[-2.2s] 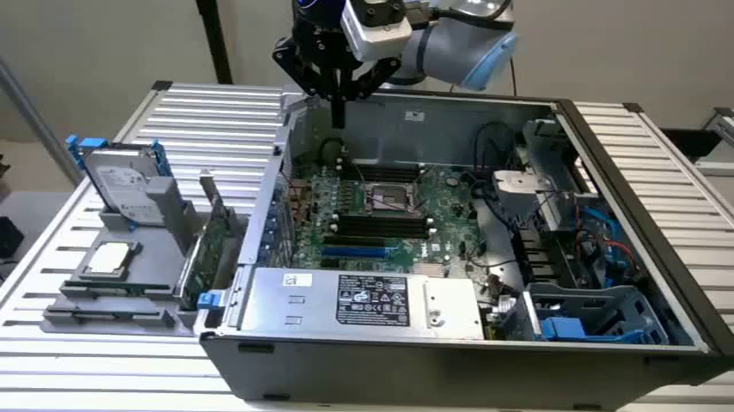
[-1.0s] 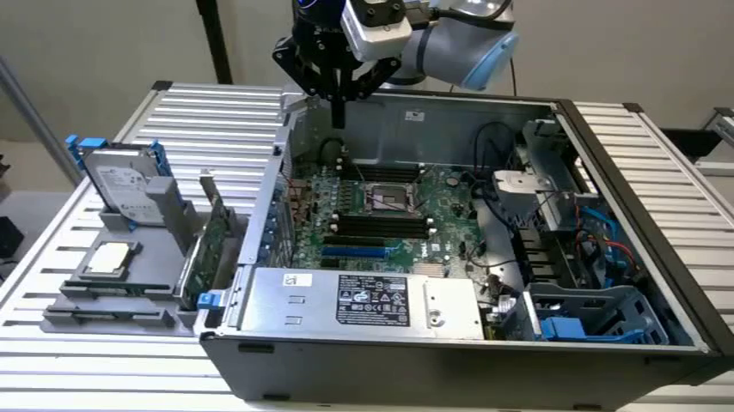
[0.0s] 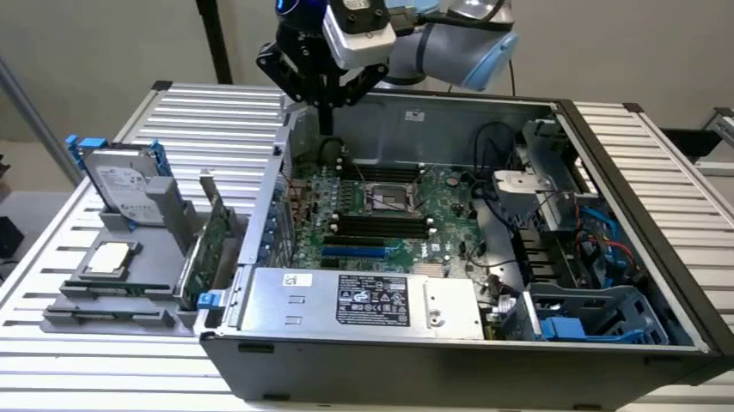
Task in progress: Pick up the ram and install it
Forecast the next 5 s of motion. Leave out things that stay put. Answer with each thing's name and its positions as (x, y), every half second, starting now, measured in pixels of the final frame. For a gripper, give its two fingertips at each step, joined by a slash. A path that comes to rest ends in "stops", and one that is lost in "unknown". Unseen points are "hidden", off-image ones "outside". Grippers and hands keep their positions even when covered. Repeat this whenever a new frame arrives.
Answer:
gripper: (342, 117)/(342, 117) (327, 123)/(327, 123) (310, 129)/(310, 129) (293, 134)/(293, 134) (277, 140)/(277, 140) (261, 147)/(261, 147) (245, 153)/(245, 153) (229, 160)/(229, 160) (213, 167)/(213, 167) (197, 175)/(197, 175) (180, 183)/(180, 183)

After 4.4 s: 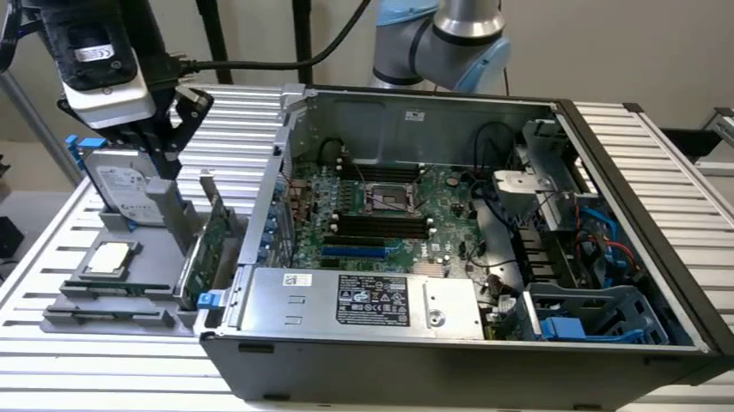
gripper: (200, 173)/(200, 173) (183, 181)/(183, 181) (166, 189)/(166, 189) (148, 197)/(148, 197) (129, 206)/(129, 206) (110, 214)/(110, 214) (87, 222)/(87, 222) (68, 229)/(68, 229) (58, 233)/(58, 233) stops

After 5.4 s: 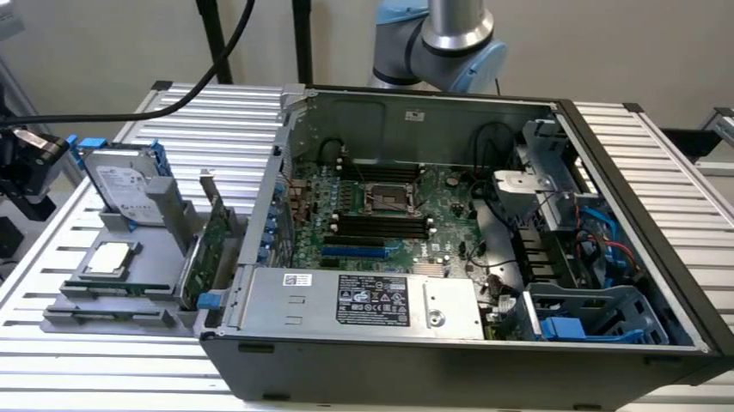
gripper: (58, 233)/(58, 233) (58, 234)/(58, 234) (60, 236)/(60, 236) (61, 238)/(61, 238) (63, 241)/(63, 241) (64, 243)/(64, 243) (66, 245)/(66, 245) (68, 248)/(68, 248) (69, 250)/(69, 250) stops

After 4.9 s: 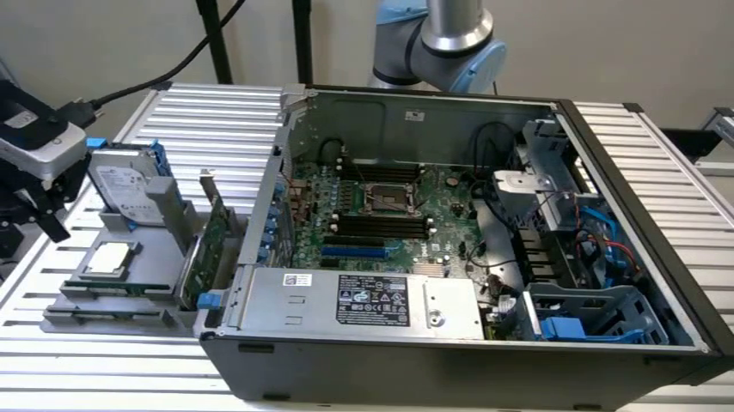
gripper: (72, 254)/(72, 254) (74, 257)/(74, 257) (75, 259)/(75, 259) (77, 261)/(77, 261) (79, 263)/(79, 263) (80, 265)/(80, 265) (81, 267)/(81, 267) (83, 269)/(83, 269) (84, 271)/(84, 271) (86, 274)/(86, 274) (94, 238)/(71, 313)

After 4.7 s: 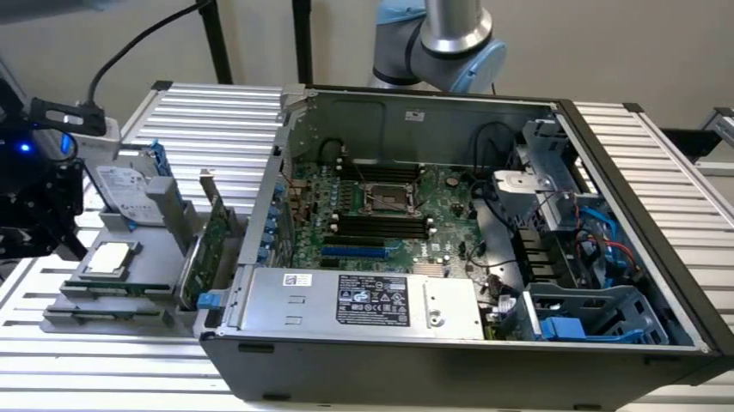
gripper: (88, 264)/(81, 285) (96, 240)/(73, 316) (99, 249)/(76, 325) (102, 257)/(80, 334) (106, 263)/(85, 340) (110, 269)/(89, 345) (114, 274)/(95, 350) (118, 279)/(100, 354) (123, 284)/(105, 358) (126, 289)/(110, 362) (129, 293)/(113, 366)

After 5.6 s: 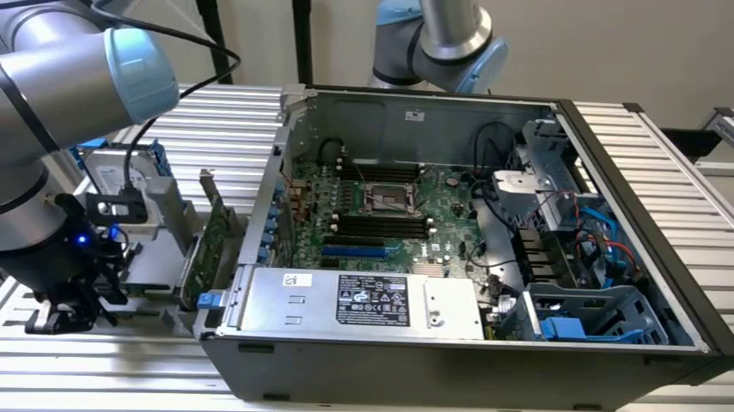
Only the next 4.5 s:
gripper: (129, 293)/(115, 365) (128, 292)/(114, 364) (128, 292)/(114, 364) (127, 292)/(114, 364) (127, 292)/(115, 364) (127, 292)/(115, 365) (125, 331)/(125, 331) stops

